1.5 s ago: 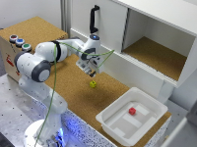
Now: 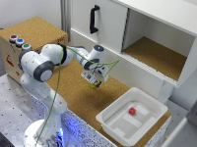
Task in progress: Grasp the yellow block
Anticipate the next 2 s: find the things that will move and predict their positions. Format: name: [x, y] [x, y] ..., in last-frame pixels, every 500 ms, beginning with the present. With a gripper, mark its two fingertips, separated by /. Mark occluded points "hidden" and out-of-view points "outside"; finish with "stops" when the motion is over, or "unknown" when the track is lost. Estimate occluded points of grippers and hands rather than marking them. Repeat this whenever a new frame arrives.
gripper: [100, 81]/[92, 75] [100, 82]/[92, 77] [99, 83]/[91, 77] [99, 83]/[91, 78] [97, 81]/[94, 79]

